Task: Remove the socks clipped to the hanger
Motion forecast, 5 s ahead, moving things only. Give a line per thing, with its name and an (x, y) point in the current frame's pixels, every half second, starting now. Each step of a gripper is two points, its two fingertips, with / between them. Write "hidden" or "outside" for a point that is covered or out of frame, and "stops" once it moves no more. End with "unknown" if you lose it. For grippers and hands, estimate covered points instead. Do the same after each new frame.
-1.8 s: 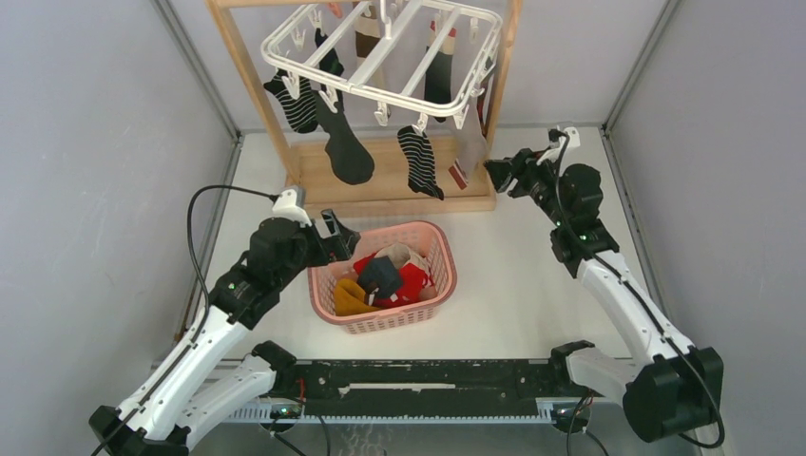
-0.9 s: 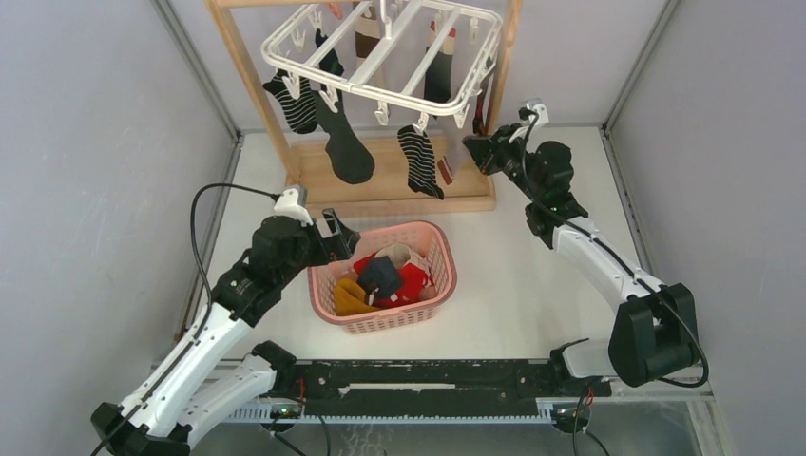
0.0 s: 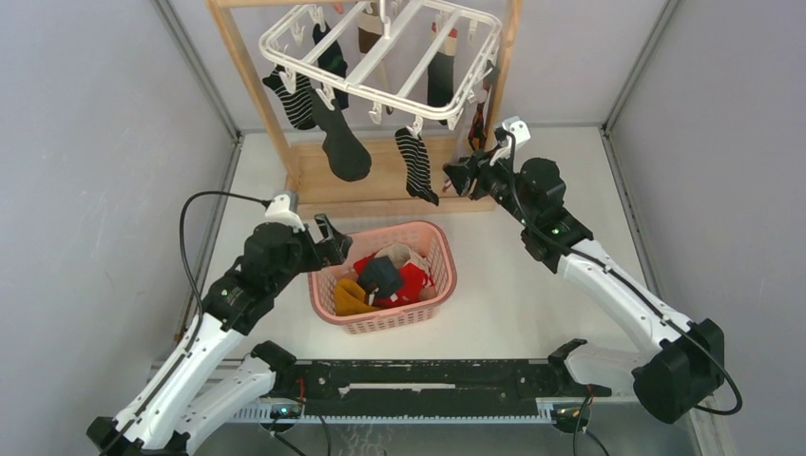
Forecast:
pink plastic basket: (383, 276) (383, 276) (383, 276) (383, 276) (390, 276) (397, 274) (404, 272) (407, 272) (407, 272) (407, 271) (406, 265)
grey sock with red stripes: (460, 144) (469, 144) (477, 131) (473, 139) (478, 131) stops
robot's left gripper: (316, 244)/(348, 238) (297, 259)/(332, 250) (295, 268)/(328, 257) (303, 269)/(336, 259) (326, 258)/(338, 254) (333, 251)/(346, 247) (333, 246)/(363, 237) (319, 247)/(351, 237) (314, 267)/(346, 261) (330, 301)/(358, 295) (340, 295)/(367, 285)
robot's right gripper: (444, 166)/(458, 160) (457, 194)/(473, 189) (452, 231)/(466, 226) (450, 236)/(465, 230) (450, 240)/(464, 235) (452, 239)/(466, 234) (460, 232)/(475, 229) (485, 236)/(502, 234) (491, 274)/(507, 274) (467, 320)/(482, 319) (448, 306)/(464, 305)

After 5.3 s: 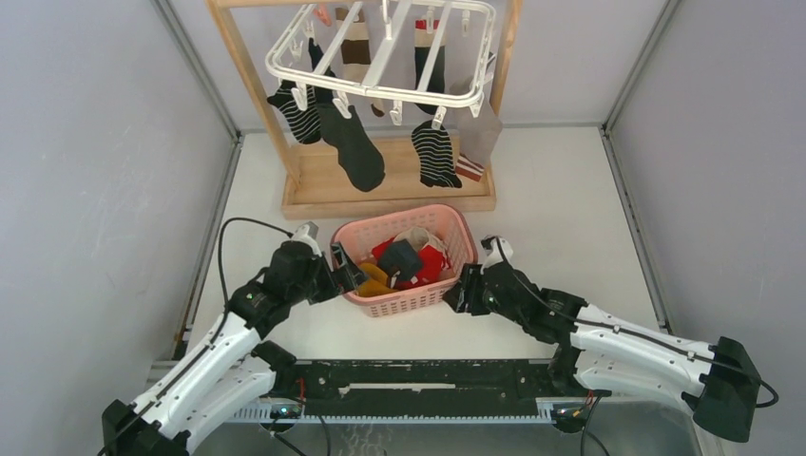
pink plastic basket: (404, 260) (403, 258) (399, 252) (392, 236) (396, 221) (401, 217) stops
robot's left gripper: (338, 286)/(366, 276) (323, 269)/(350, 255) (300, 250)/(328, 234) (289, 247)/(317, 230) (287, 242)/(315, 225) (288, 232)/(316, 215) (288, 228)/(315, 211) (283, 226)/(310, 208) (267, 206)/(299, 192) (261, 210)/(295, 198) (253, 205)/(287, 195)
robot's right gripper: (445, 295)/(460, 295) (426, 302)/(441, 299) (371, 321)/(386, 312) (343, 301)/(359, 291) (364, 275)/(380, 266) (394, 267)/(410, 260) (383, 261)/(398, 253) (399, 269)/(421, 255) (451, 241)/(483, 228) (513, 223)/(548, 225) (545, 218)/(579, 227)

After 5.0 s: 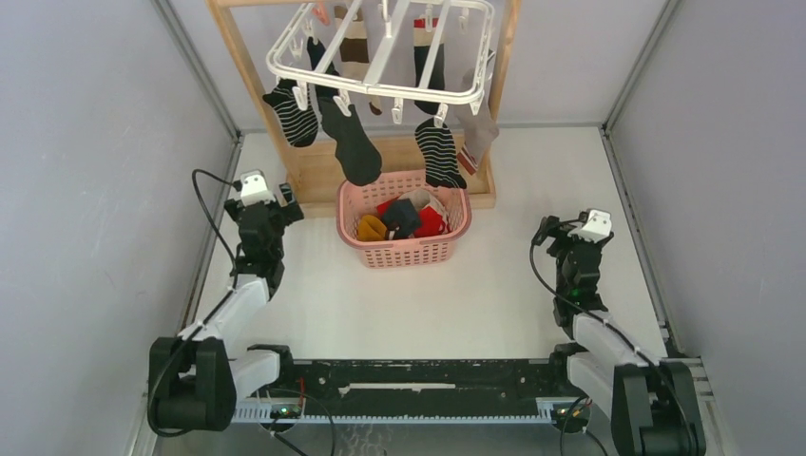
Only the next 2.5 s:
robot's left gripper: (253, 205)/(287, 195) (255, 203)/(289, 194) (255, 205)/(290, 196) (258, 228)/(292, 222) stops

